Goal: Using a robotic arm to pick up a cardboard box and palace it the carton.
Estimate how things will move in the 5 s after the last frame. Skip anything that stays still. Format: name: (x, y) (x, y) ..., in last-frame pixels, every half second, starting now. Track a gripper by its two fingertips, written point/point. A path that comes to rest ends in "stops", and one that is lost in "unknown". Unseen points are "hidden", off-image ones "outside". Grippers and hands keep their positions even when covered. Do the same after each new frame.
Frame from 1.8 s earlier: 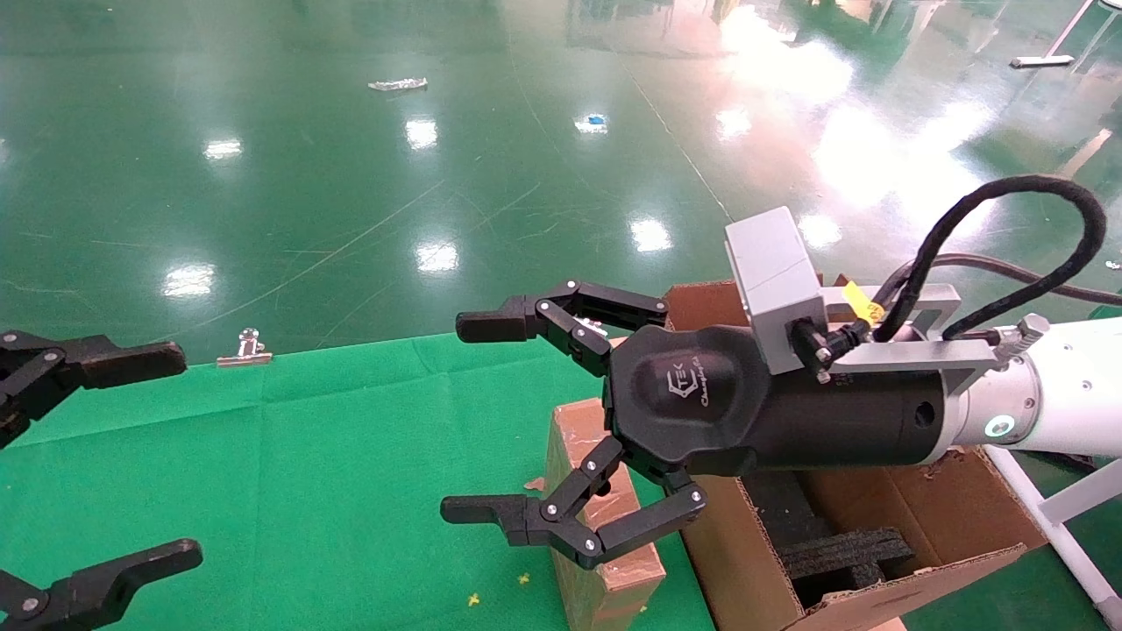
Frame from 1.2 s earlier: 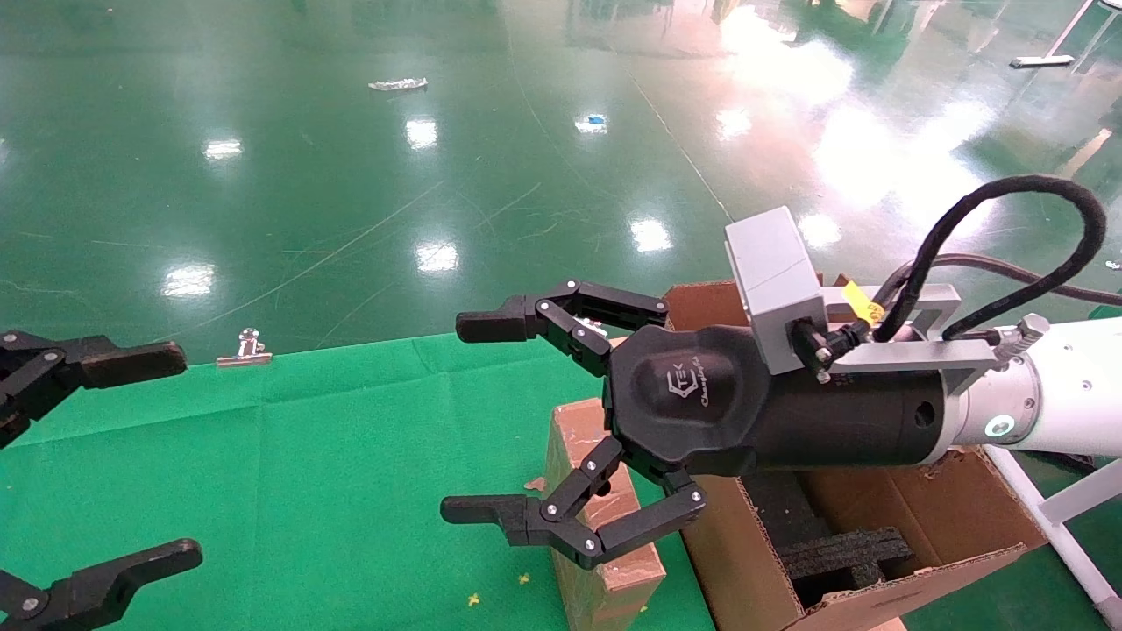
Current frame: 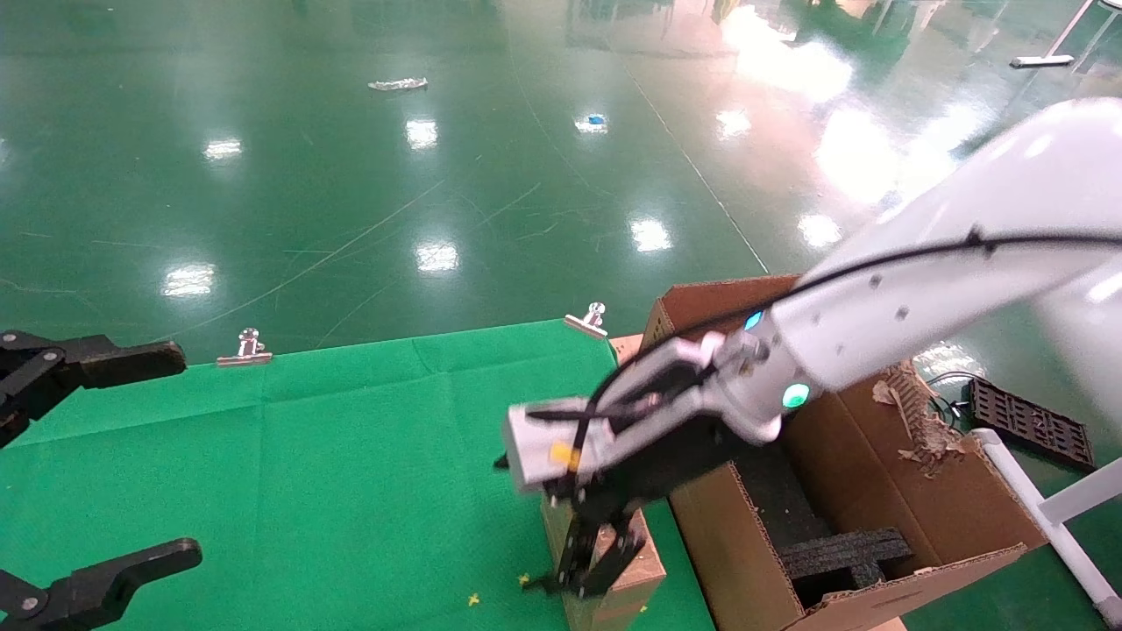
small taped cardboard box: (594, 521) (594, 521) (594, 521) (594, 521) (594, 521) (599, 520) (607, 520) (591, 495) (680, 218) (811, 248) (848, 320)
robot's left gripper: outside/(40, 443) outside/(40, 443) outside/(40, 443) outside/(40, 443) outside/(40, 443) outside/(40, 443) outside/(47, 447) (80, 592)/(73, 466) (96, 544)/(93, 498) (98, 526)/(97, 514) (98, 532)/(96, 509)
robot's right gripper: (532, 587)/(508, 491) (598, 514)/(575, 427) (638, 531)/(616, 446) (617, 498)/(645, 429) (582, 520)/(628, 468) (586, 542)/(630, 488) (600, 549)/(636, 503) (590, 499)/(611, 476) (663, 250)/(674, 243) (821, 276)/(832, 271) (871, 372)/(882, 368)

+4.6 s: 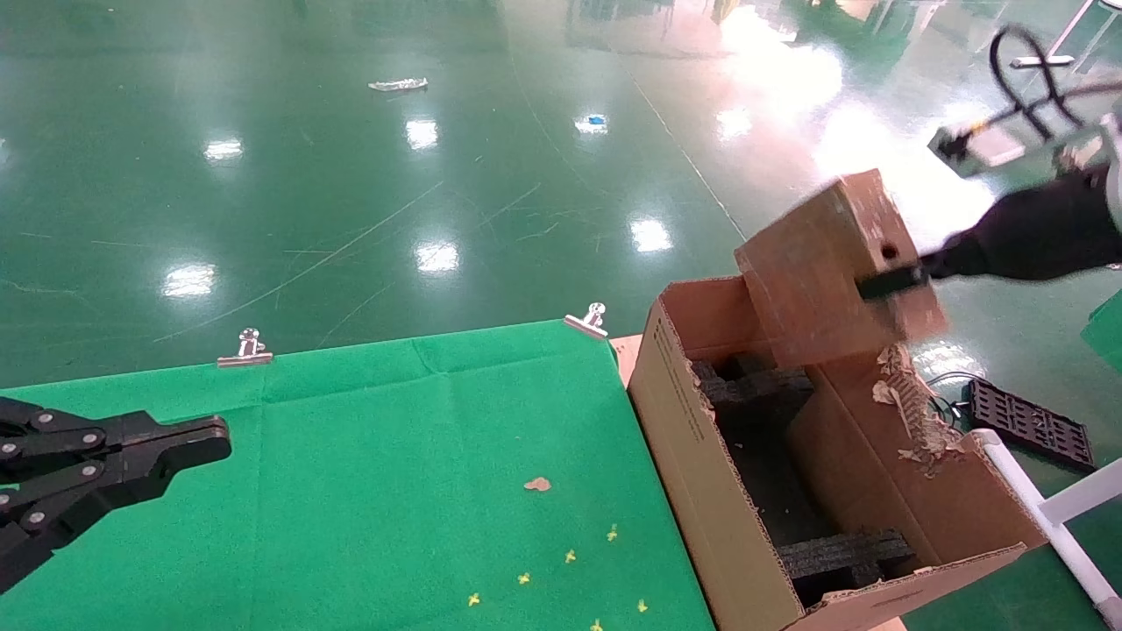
small taped cardboard box: (838, 272) (850, 332) (862, 393) (868, 442) (853, 444) (848, 449) (849, 456) (850, 463) (838, 468) (841, 464) (847, 463)
robot's left gripper: (98, 525)/(97, 515) (97, 537)/(95, 504) (86, 578)/(80, 474) (60, 625)/(53, 451) outside/(40, 444) stops
robot's right gripper: (834, 297)/(845, 292) (879, 390)/(891, 386) (907, 442)/(920, 439) (873, 456)/(884, 453) (855, 459)/(865, 456) (857, 462)/(870, 458) (849, 463)/(878, 453) (831, 447)/(878, 432) (799, 467)/(847, 447) (804, 433)/(855, 414) (807, 428)/(858, 410)

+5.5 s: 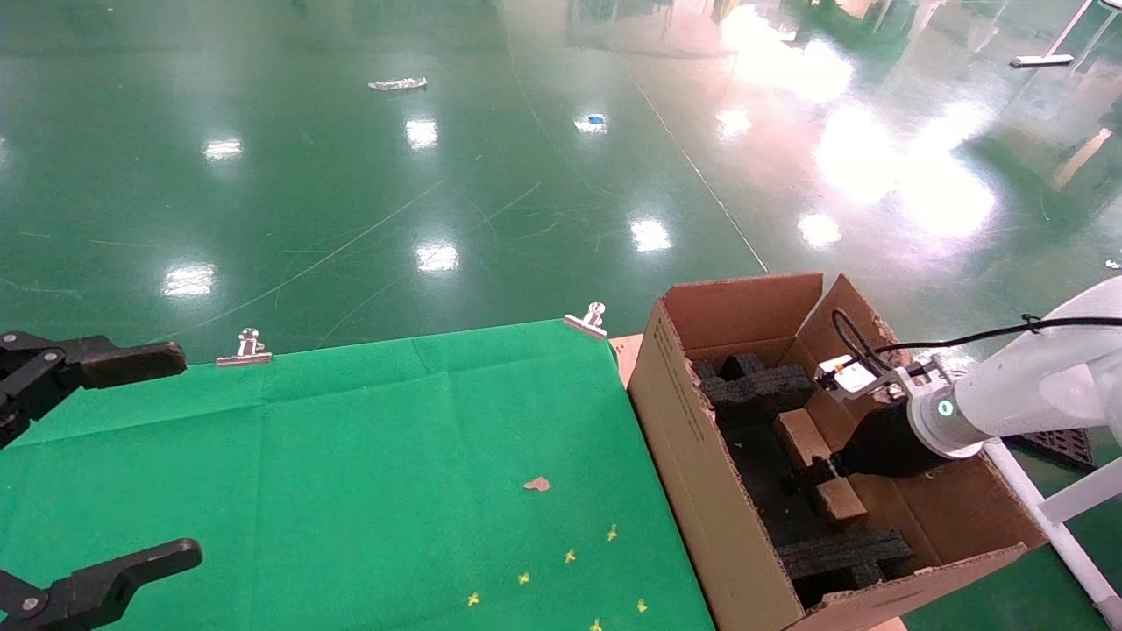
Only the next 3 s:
robot's right gripper: (789, 466)/(836, 446) (749, 355)/(790, 329) (686, 267)/(721, 228) (600, 296)/(629, 246) (534, 345)/(556, 274) (487, 422)/(501, 318) (467, 519)/(471, 373)

